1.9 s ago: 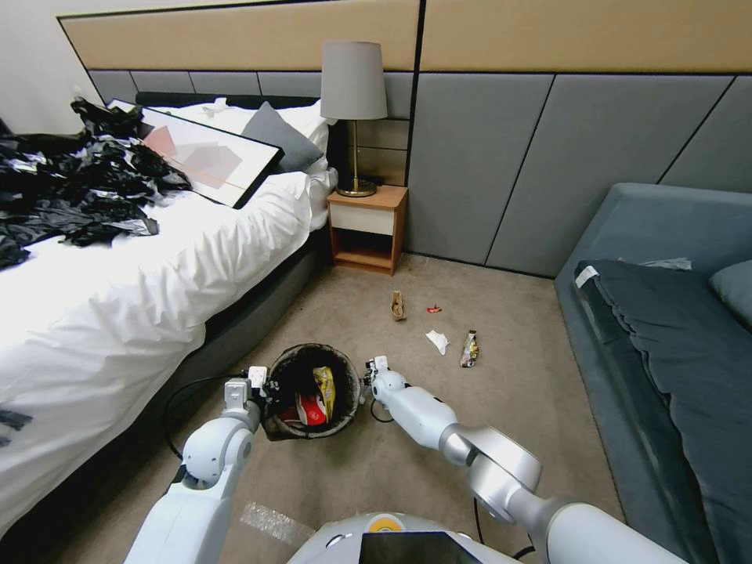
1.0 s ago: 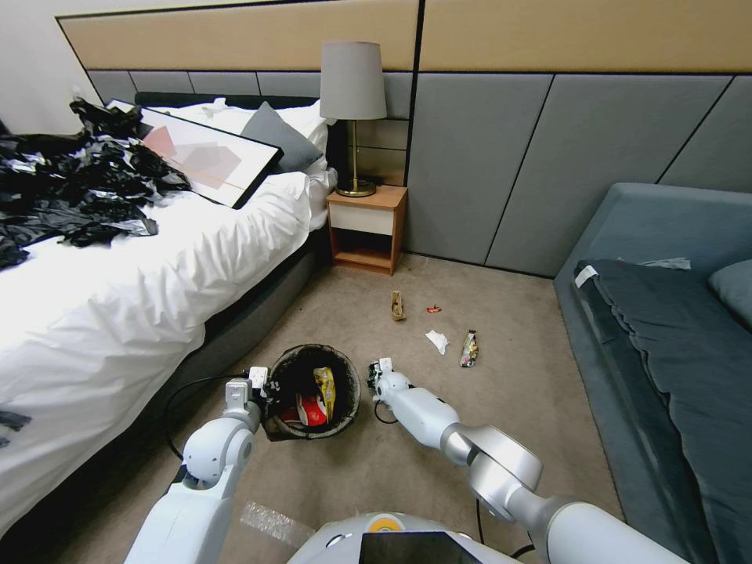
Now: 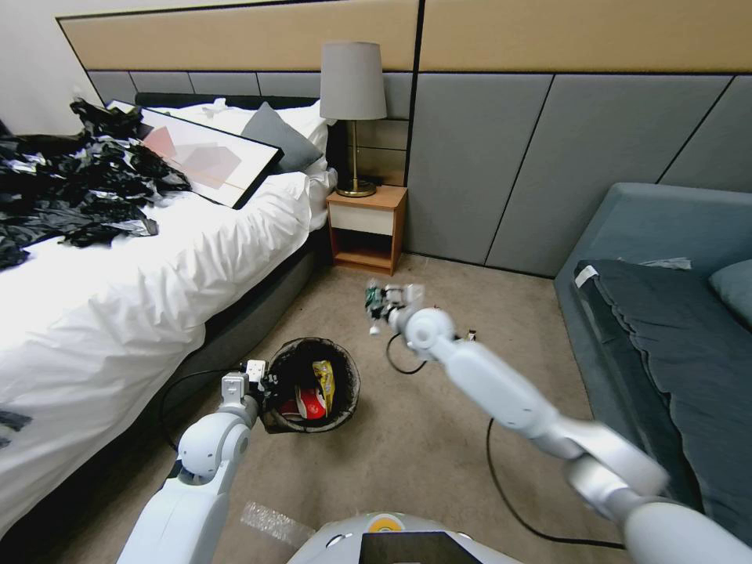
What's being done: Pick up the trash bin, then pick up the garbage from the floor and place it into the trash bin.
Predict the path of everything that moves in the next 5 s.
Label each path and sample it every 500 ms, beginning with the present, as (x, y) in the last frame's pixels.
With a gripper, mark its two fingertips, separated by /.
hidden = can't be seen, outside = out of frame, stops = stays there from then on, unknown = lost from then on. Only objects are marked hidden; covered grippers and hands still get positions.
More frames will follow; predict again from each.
clear plastic bottle with green label: (375, 307) (349, 269) (327, 303) (310, 348) (308, 370) (305, 392) (304, 394) (303, 391) (310, 388) (315, 384) (313, 383)
robot's right gripper: (377, 302)/(369, 302) (351, 263)/(341, 264) (305, 306)/(293, 308) (314, 352)/(304, 356) (308, 362)/(292, 367) (316, 349)/(280, 360) (325, 335)/(288, 344) (368, 262)/(331, 266) (538, 246)/(493, 248) (580, 344)/(532, 338) (576, 346)/(529, 339)

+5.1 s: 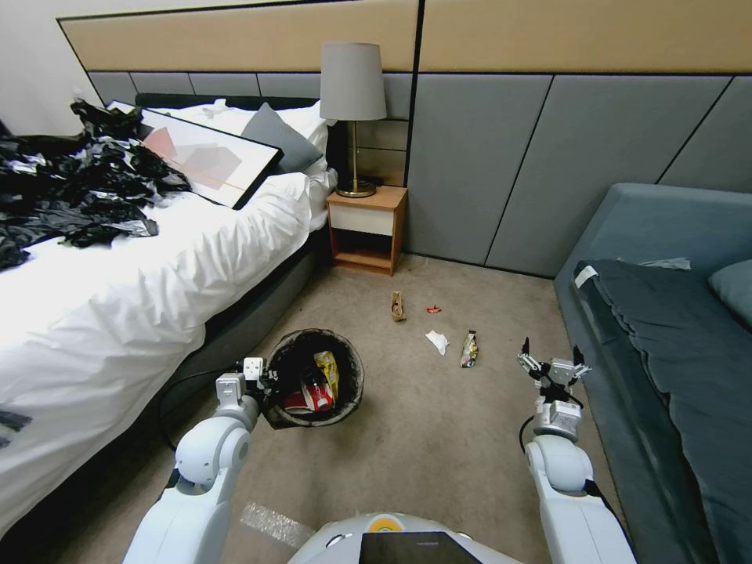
yellow and silver snack wrapper: (470, 349) (470, 349) (455, 345) (429, 339) (422, 338) (416, 338) (417, 346) (419, 361) (423, 376) (426, 393) (430, 411)
crumpled white tissue: (437, 342) (437, 342) (424, 340) (397, 336) (391, 335) (385, 335) (385, 343) (386, 357) (387, 372) (389, 388) (390, 407)
robot's right gripper: (574, 346)/(527, 339) (564, 349)/(519, 342) (563, 347)/(518, 340) (561, 347)/(516, 341) (560, 349)/(515, 343) (550, 349)/(507, 344) stops

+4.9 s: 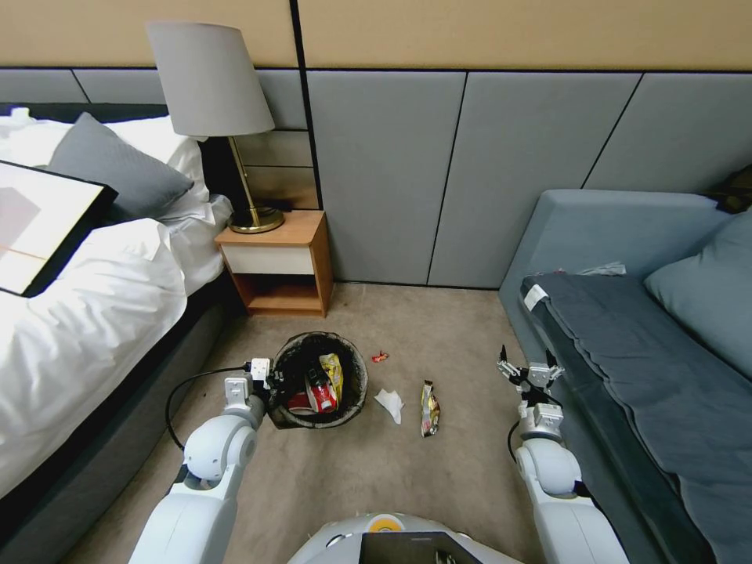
yellow and silver snack wrapper: (430, 410) (431, 417) (431, 417) (431, 417) (431, 417) (431, 417) (431, 417) (430, 417) (426, 417) (430, 408) (439, 394)
robot's left gripper: (281, 365)/(281, 365) (278, 366)/(278, 366) (268, 366)/(268, 366) (267, 369)/(267, 369) (267, 372)/(267, 372) stops
robot's right gripper: (545, 350)/(503, 347) (538, 345)/(496, 342) (482, 334)/(450, 338) (446, 347)/(419, 352) (446, 375)/(419, 379) (442, 398)/(415, 402) (437, 409)/(411, 413) (445, 412)/(419, 415) (433, 412)/(421, 414) (421, 414)/(421, 414) (437, 393)/(437, 393)

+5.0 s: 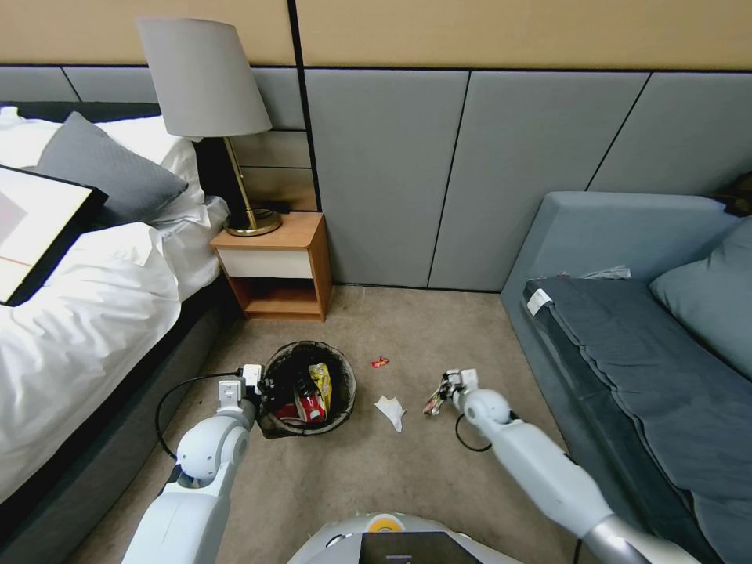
yellow and silver snack wrapper: (439, 394) (439, 345) (385, 302) (325, 325) (314, 357) (303, 370) (315, 390) (311, 403) stops
robot's right gripper: (437, 393)/(437, 393) (448, 341)/(447, 341) (374, 290)/(374, 290) (320, 308)/(320, 308) (308, 346)/(308, 346) (309, 359)/(304, 362) (318, 347)/(293, 362) (340, 339)/(308, 355) (410, 272)/(376, 279) (487, 290)/(450, 295) (481, 341)/(446, 347)

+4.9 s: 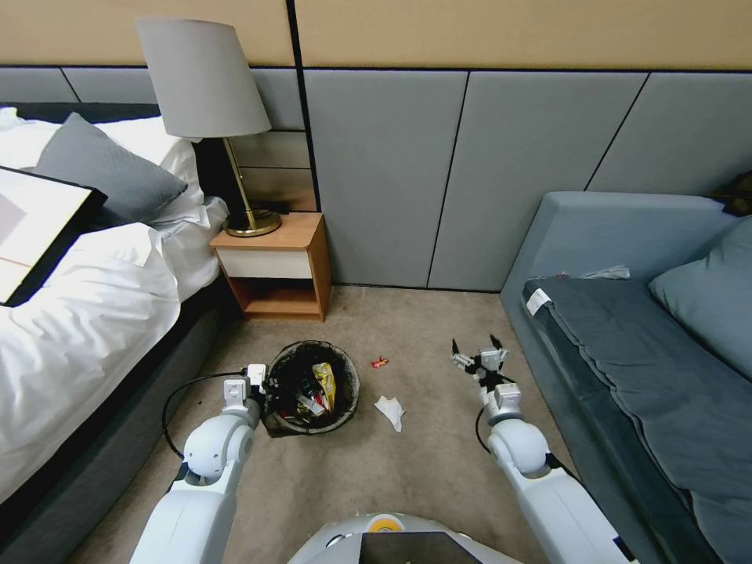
crumpled white tissue: (390, 412) (390, 412) (390, 412) (390, 412) (390, 412) (390, 412) (390, 412) (390, 412) (390, 412) (392, 410) (398, 398)
robot's right gripper: (489, 336)/(452, 341) (439, 353)/(410, 361) (415, 376)/(390, 387) (401, 391)/(377, 403) (391, 399)/(367, 412) (399, 404)/(376, 417) (403, 405)/(380, 418) (404, 407)/(383, 418) (397, 407)/(382, 416) (393, 409)/(387, 413) (392, 403)/(391, 403)

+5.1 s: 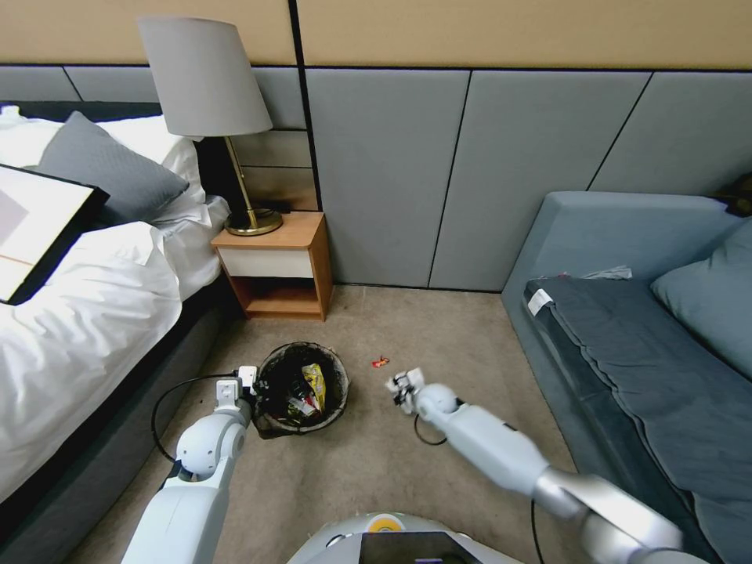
crumpled white tissue: (399, 395) (418, 329) (354, 296) (328, 328) (313, 358) (307, 362) (309, 360) (320, 368) (318, 369) (316, 373) (307, 382)
robot's right gripper: (394, 394)/(394, 394) (412, 316)/(412, 316) (349, 278)/(349, 278) (321, 332)/(321, 332) (307, 364)/(307, 364) (299, 364)/(298, 365) (313, 352)/(294, 360) (329, 347)/(296, 360) (325, 350)/(292, 363) (320, 354)/(287, 367) (303, 358)/(269, 372)

